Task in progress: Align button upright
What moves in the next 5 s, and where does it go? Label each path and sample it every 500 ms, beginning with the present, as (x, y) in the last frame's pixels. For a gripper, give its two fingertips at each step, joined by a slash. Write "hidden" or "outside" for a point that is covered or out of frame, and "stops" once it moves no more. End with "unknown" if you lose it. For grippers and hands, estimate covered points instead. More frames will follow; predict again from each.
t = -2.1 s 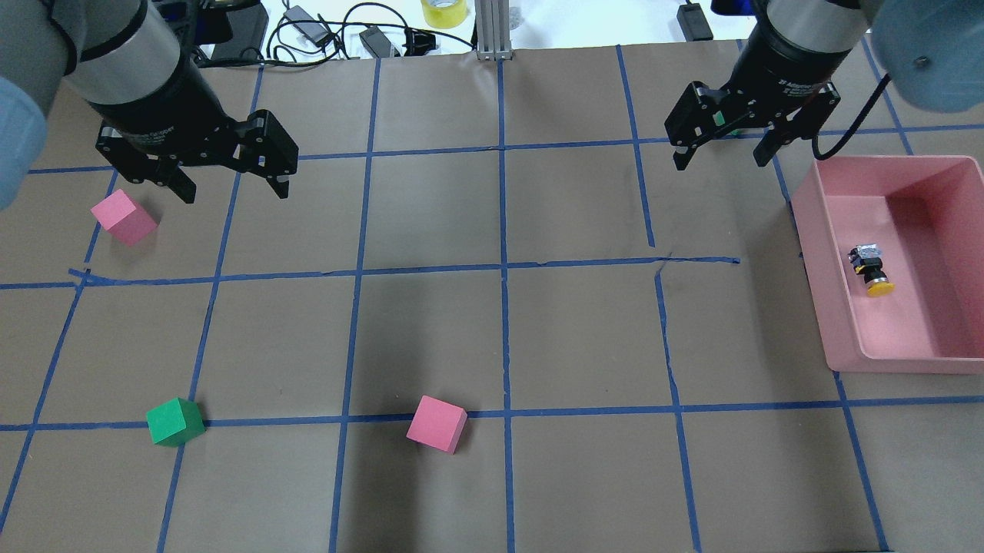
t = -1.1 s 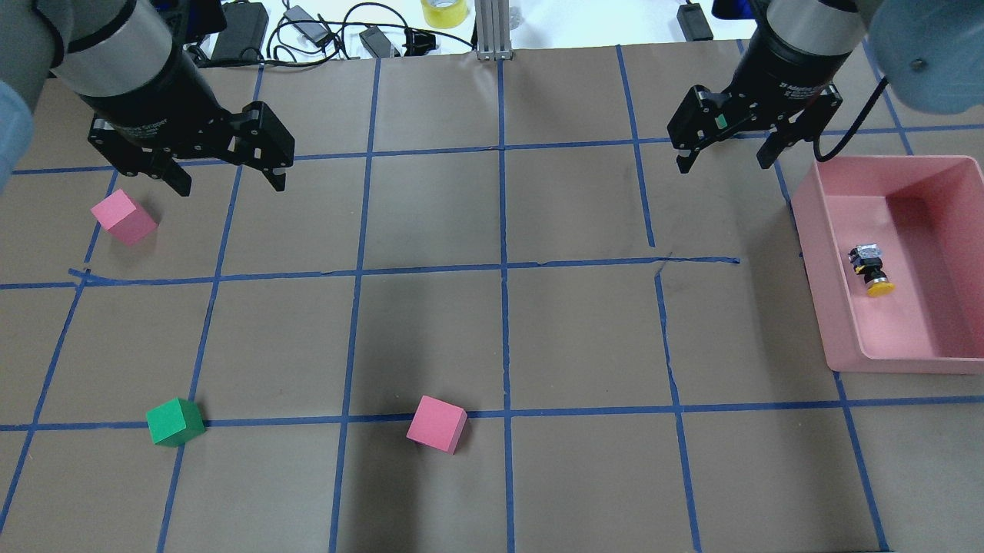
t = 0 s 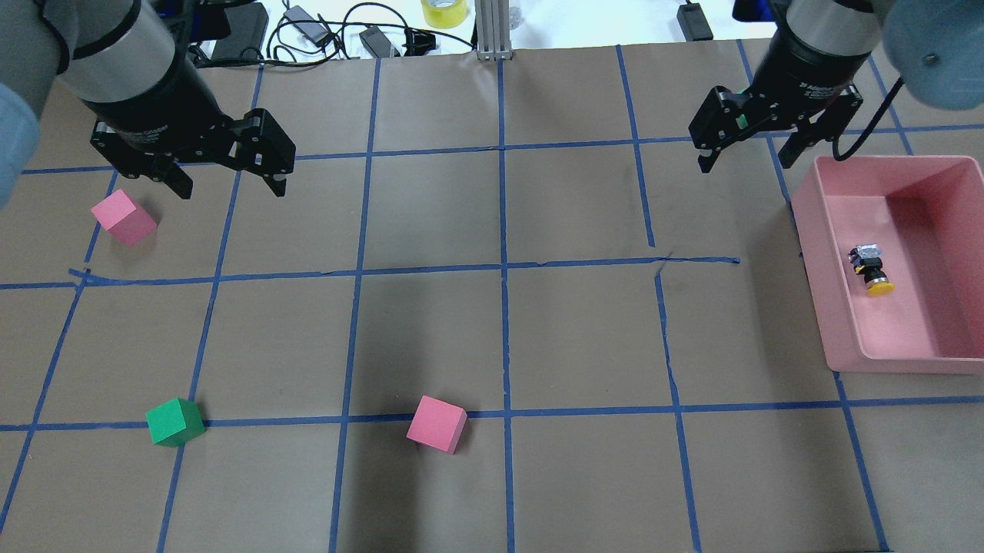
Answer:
yellow-capped black push button: (870, 269) (870, 269) (870, 269) (870, 269) (870, 269) (870, 269) (870, 269) (876, 268) (911, 233) (892, 186) (802, 164)
robot's right gripper: (709, 167)/(783, 163) (802, 170)/(878, 170) (859, 170)/(929, 166) (879, 207)/(943, 202) (866, 240)/(924, 238) (857, 259)/(912, 257) (850, 267)/(902, 266) (866, 269)/(891, 268) (893, 235)/(918, 234) (884, 185)/(912, 183) (755, 162)/(782, 161)

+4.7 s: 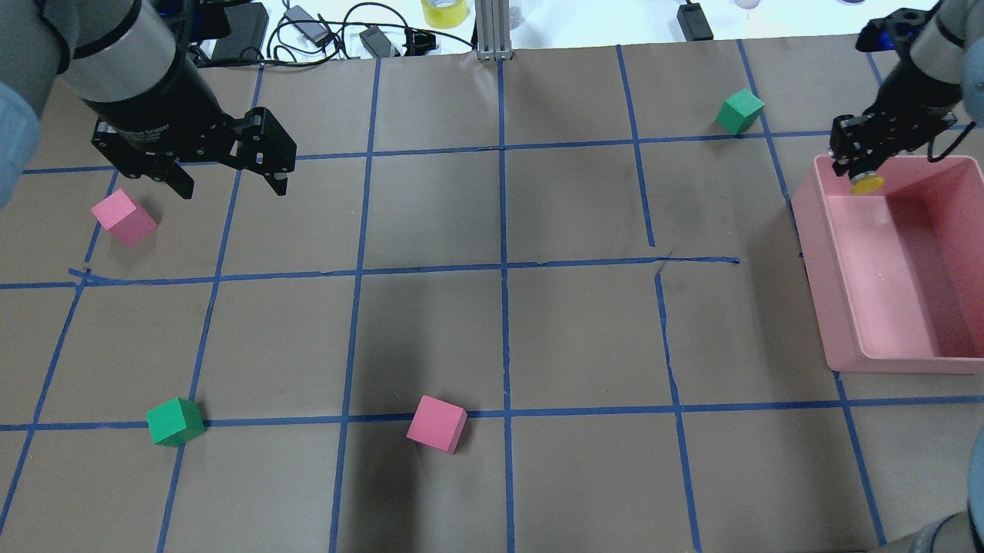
yellow-capped black push button: (863, 167) (758, 162) (633, 180) (526, 200) (495, 214) (487, 222) stops
robot's left gripper: (194, 192)/(280, 188) (193, 192)/(279, 188) (193, 192)/(279, 188) (193, 192)/(279, 188) (192, 192)/(279, 188) (192, 192)/(278, 188) (179, 186)/(268, 183) (211, 157)/(295, 156) (345, 172)/(415, 175) (417, 192)/(477, 190) (450, 204)/(502, 202)
robot's right gripper: (840, 170)/(868, 167) (690, 164)/(716, 164) (583, 187)/(607, 189) (510, 198)/(533, 200) (480, 215)/(502, 217) (468, 219)/(502, 222) (484, 194)/(538, 195) (572, 155)/(634, 157) (672, 135)/(744, 139) (687, 141)/(764, 145) (686, 156)/(763, 161)

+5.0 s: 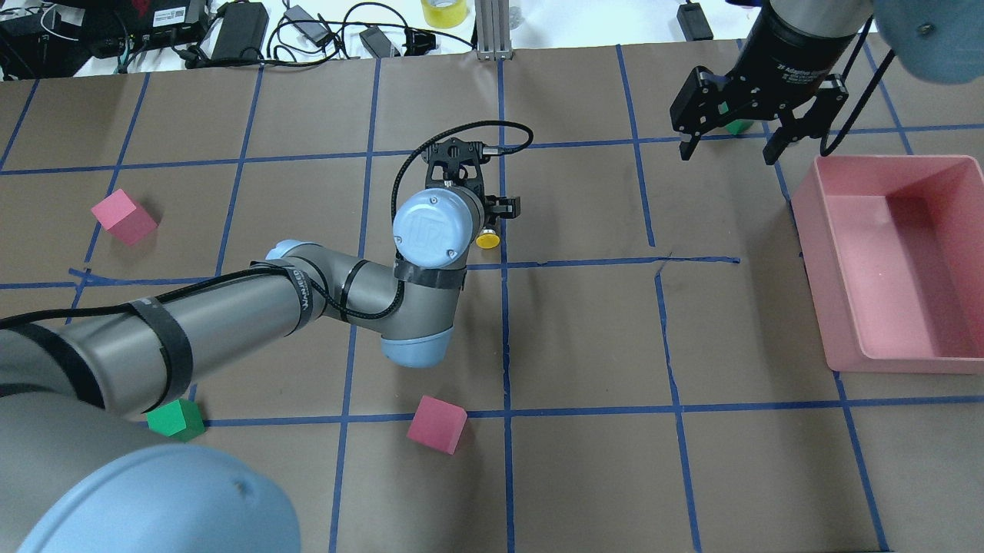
yellow-capped black push button: (486, 224) hidden hidden hidden hidden hidden (500, 227) (503, 237) (505, 242) (507, 247) (507, 250)
robot's left gripper: (450, 204)/(502, 201) (458, 221)/(507, 217) (463, 230)/(509, 225) (474, 233)/(503, 230) (483, 215)/(503, 214) (493, 202)/(514, 202) (490, 243)/(510, 238) (496, 247)/(514, 237) (494, 248)/(512, 236) (503, 258)/(520, 246) (502, 264)/(522, 249)
robot's right gripper: (686, 156)/(763, 160) (688, 170)/(766, 174) (691, 173)/(770, 178) (686, 176)/(764, 180) (692, 185)/(772, 180) (707, 174)/(787, 167) (703, 175)/(785, 169) (692, 172)/(774, 164) (693, 170)/(775, 163) (689, 175)/(771, 168) (687, 174)/(768, 169)

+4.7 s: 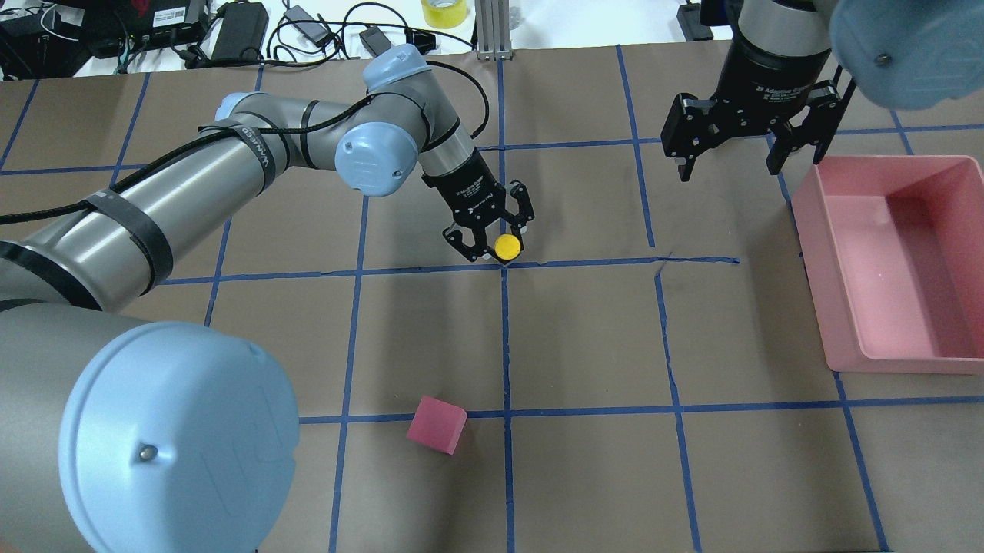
robot's left gripper: (506, 262)/(523, 249) (487, 264)/(522, 240) (433, 222)/(483, 195) (352, 173)/(418, 163) (301, 142)/(371, 154) (256, 125)/(330, 137) (228, 156)/(307, 162) (228, 189)/(310, 188) (229, 192)/(310, 193) (226, 191)/(307, 191) (221, 187)/(302, 187)

